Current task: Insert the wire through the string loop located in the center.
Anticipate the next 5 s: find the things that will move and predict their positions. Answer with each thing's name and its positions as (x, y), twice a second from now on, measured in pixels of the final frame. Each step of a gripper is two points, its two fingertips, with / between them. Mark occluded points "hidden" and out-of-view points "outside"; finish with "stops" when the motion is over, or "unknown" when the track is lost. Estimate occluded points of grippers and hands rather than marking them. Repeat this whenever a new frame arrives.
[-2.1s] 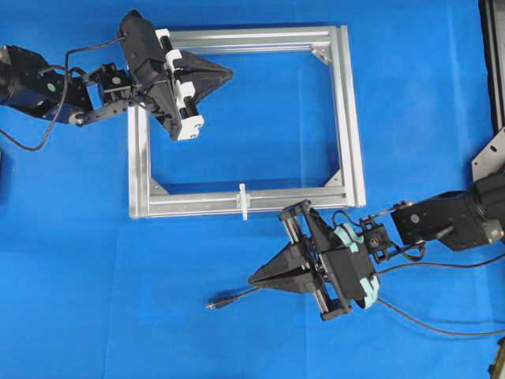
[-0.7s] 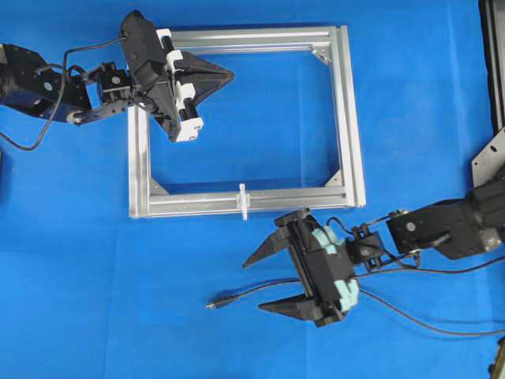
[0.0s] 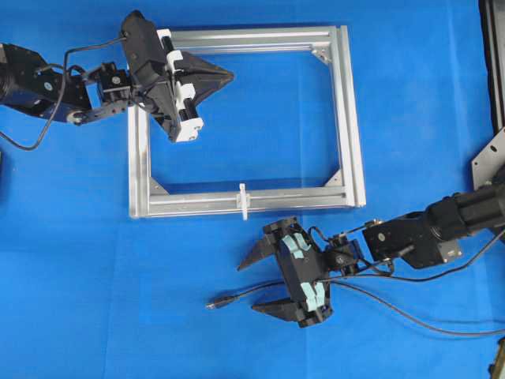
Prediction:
black wire with plug: (361, 294) (361, 292) (359, 288) (361, 287) (361, 284) (361, 283) (361, 283) (361, 283) (365, 282) (390, 261) (394, 246)
robot's right gripper: (251, 316)/(238, 270) (246, 296)/(244, 289) (245, 293)/(244, 292) (249, 293)/(248, 292) (250, 292)/(249, 291) (250, 292)/(249, 291) (250, 292)/(249, 291) (250, 292)/(249, 291) (254, 291)/(254, 289) (305, 272)/(304, 271) (315, 267)/(314, 266)

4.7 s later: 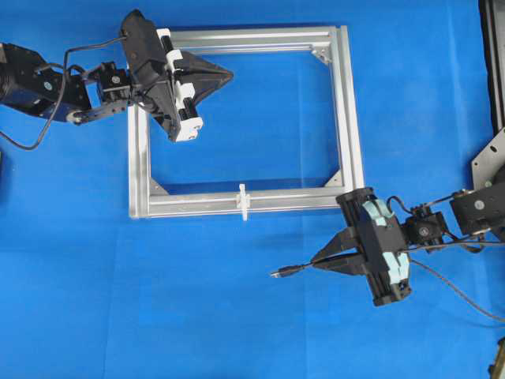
black wire with plug: (396, 257) (392, 240) (392, 217) (391, 216) (391, 216) (391, 216) (391, 216) (391, 216) (389, 216) (371, 225) (366, 229)
robot's right gripper: (315, 268)/(315, 266) (311, 255)/(310, 254) (300, 204)/(300, 202) (300, 202)/(299, 201) (299, 202)/(299, 200) (299, 202)/(299, 200) (299, 202)/(299, 200) (299, 202)/(299, 200) (297, 202)/(297, 201) (262, 205)/(262, 204) (251, 206)/(251, 205)

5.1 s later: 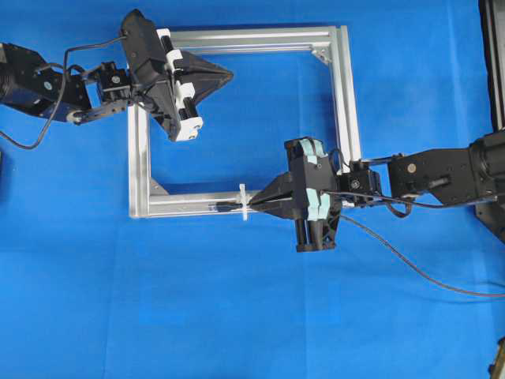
robot's left gripper: (229, 79)/(230, 82) (214, 114)/(214, 117) (209, 202)/(209, 205) (212, 202)/(212, 206) (214, 187)/(211, 223) (218, 180)/(214, 234) (221, 182)/(220, 233) stops

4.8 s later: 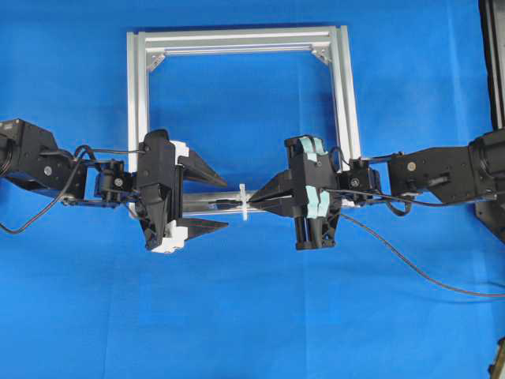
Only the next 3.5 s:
black wire with plug: (365, 229) (365, 228) (365, 227) (365, 226) (365, 225) (361, 225) (345, 235) (315, 249)
robot's left gripper: (222, 182)/(220, 232) (222, 182)/(220, 232) (221, 202)/(221, 209) (221, 201)/(221, 209) (221, 201)/(221, 209) (221, 200)/(221, 208) (190, 195)/(190, 202) (140, 198)/(140, 205)
robot's right gripper: (251, 204)/(251, 202) (251, 204)/(251, 202) (251, 202)/(251, 200) (251, 202)/(251, 201) (252, 203)/(252, 201) (253, 229)/(252, 179) stops

